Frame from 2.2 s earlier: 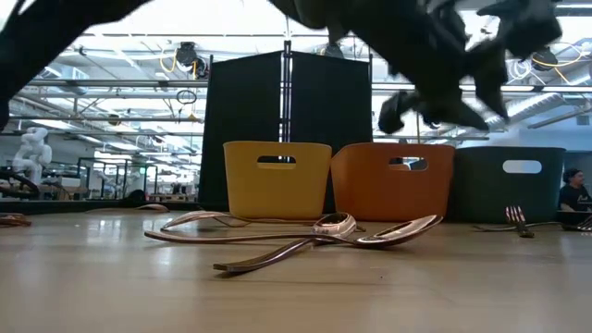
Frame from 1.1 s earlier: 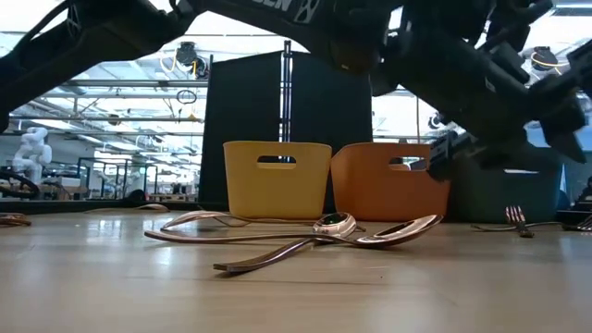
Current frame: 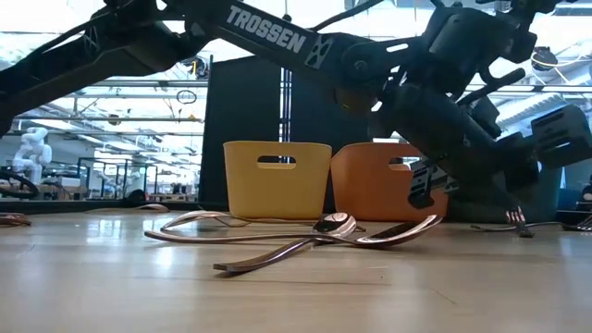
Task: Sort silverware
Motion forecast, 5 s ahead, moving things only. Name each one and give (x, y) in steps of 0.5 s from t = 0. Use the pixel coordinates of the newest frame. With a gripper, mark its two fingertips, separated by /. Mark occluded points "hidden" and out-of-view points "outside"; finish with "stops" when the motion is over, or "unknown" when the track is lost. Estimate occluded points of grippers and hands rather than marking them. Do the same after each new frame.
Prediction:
copper fork: (519, 222) (522, 222) (525, 221) (528, 221) (474, 147) (422, 94) (385, 122) hidden hidden hidden hidden
copper fork: (535, 226) (539, 226) (543, 226) (548, 227) stops
robot's left gripper: (517, 202)/(535, 198) (523, 226)/(542, 224) (512, 247)/(529, 249) (536, 222)/(537, 222) (527, 157)/(527, 157) (430, 96)/(430, 96) (384, 123)/(384, 123) (377, 147)/(381, 143) (383, 137)/(392, 127) (426, 102)/(441, 95) (290, 55)/(296, 57)
robot's right gripper: (475, 5)/(471, 31) (472, 10)/(468, 35) (470, 11)/(467, 35) (470, 11)/(467, 35) (470, 11)/(467, 35) outside/(457, 23) outside/(443, 16) (439, 2)/(439, 24) (439, 2)/(439, 24) outside/(449, 16) (459, 6)/(456, 29)

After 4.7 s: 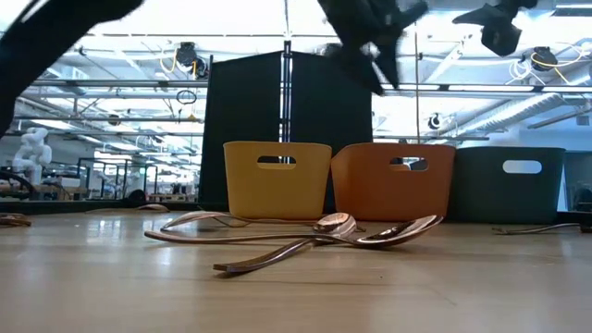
copper fork: (7, 220) (7, 220) (7, 220) (7, 220) (7, 220) (7, 220) (7, 220) (8, 220) (20, 215) (67, 190) (114, 165)
copper utensil with curved handle: (6, 222) (6, 222) (6, 222) (6, 222) (6, 222) (6, 222) (7, 222) (10, 222) (14, 223) (19, 223) (25, 223)
copper utensil with curved handle: (5, 217) (5, 217) (5, 217) (5, 217) (5, 217) (5, 217) (5, 217) (6, 218) (11, 217) (19, 211) (27, 204)
robot's left gripper: (383, 93)/(397, 89) (257, 21)/(263, 17) (106, 56)/(114, 49) outside outside outside outside outside outside (75, 197)/(75, 197) (152, 151)/(152, 151)
robot's right gripper: outside/(453, 21) (458, 9)/(455, 32) (448, 27)/(447, 47) (420, 44)/(422, 64) (414, 58)/(417, 77) (414, 58)/(417, 77) (415, 58)/(417, 77) (418, 62)/(421, 80) stops

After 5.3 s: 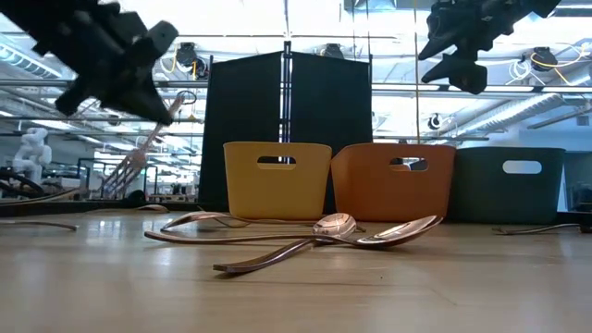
copper fork: (142, 150) (193, 115) (243, 80) (316, 81) (350, 110) (356, 126) (356, 141) hidden hidden hidden hidden
robot's left gripper: (172, 122)/(172, 122) (224, 34)/(224, 34) (260, 16)/(260, 16) (327, 71)/(327, 71) (372, 109)/(372, 109) (370, 131)/(370, 131) (368, 144)/(367, 146) (369, 134)/(365, 146) (368, 97)/(367, 108) (380, 10)/(384, 7) (416, 21)/(425, 9)
robot's right gripper: (419, 60)/(423, 79) (408, 49)/(412, 69) (403, 43)/(407, 64) (395, 33)/(400, 53) (401, 22)/(406, 42) (402, 22)/(406, 42) (402, 22)/(406, 42) (402, 21)/(406, 42) (401, 20)/(405, 41) (411, 1)/(411, 23) outside/(429, 14)

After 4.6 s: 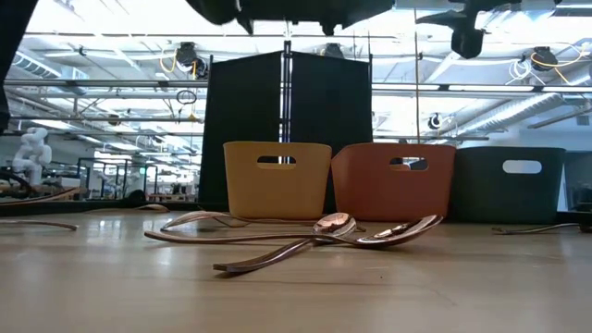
robot's left gripper: (390, 5)/outside (432, 18)/(443, 5) (523, 88)/(544, 79) (523, 169)/(544, 165) (526, 162)/(562, 154) (518, 200)/(554, 200) (531, 225)/(571, 229) (527, 239)/(552, 243) (522, 249)/(532, 250) (534, 225)/(537, 225) (540, 204)/(542, 204)
robot's right gripper: outside/(415, 20) outside/(434, 16) outside/(447, 25) (455, 15)/(453, 40) (449, 14)/(448, 39) (435, 6)/(434, 30) (433, 11)/(432, 33) (428, 15)/(427, 37) (428, 13)/(427, 35) (428, 4)/(425, 28) outside/(433, 8)

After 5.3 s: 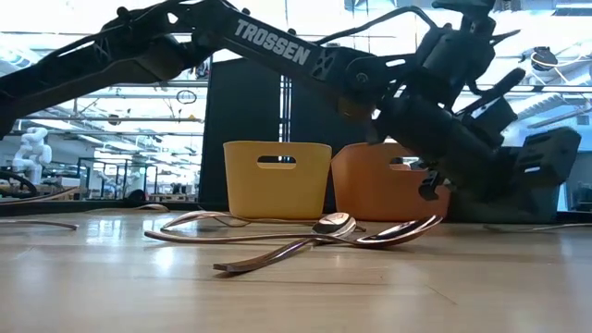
copper fork: (549, 228) (549, 228) (549, 228) (550, 228) (544, 221) (538, 213) (534, 215) (532, 220) (529, 224) stops
robot's left gripper: (534, 206)/(534, 206) (560, 182)/(571, 180) (546, 223)/(583, 221) (550, 251)/(553, 252) (547, 223)/(549, 223) (540, 194)/(540, 194) (533, 200)/(533, 200) (530, 207)/(530, 207) (527, 218)/(527, 218) (527, 221)/(527, 221) (529, 223)/(529, 223)

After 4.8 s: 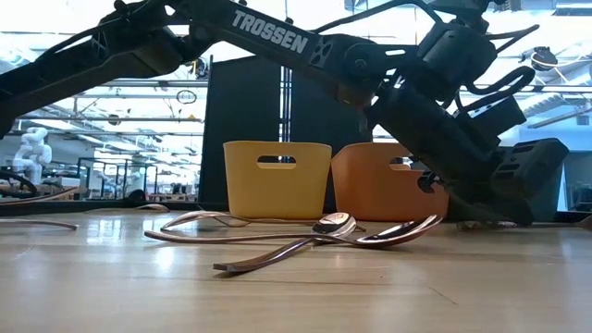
copper fork: (529, 224) (529, 224) (529, 224) (497, 154) (453, 102) (381, 112) hidden hidden hidden hidden hidden
robot's left gripper: (528, 223)/(528, 223) (528, 225)/(528, 225) (521, 237)/(530, 239) (517, 220)/(517, 220) (431, 99)/(431, 99) (371, 120)/(371, 120) (360, 129)/(364, 128) (370, 120)/(383, 116) (393, 80)/(405, 75) (284, 46)/(287, 47) (256, 106)/(259, 103)
robot's right gripper: outside/(427, 5) outside/(427, 5) outside/(427, 6) outside/(427, 4) outside outside outside outside outside outside outside

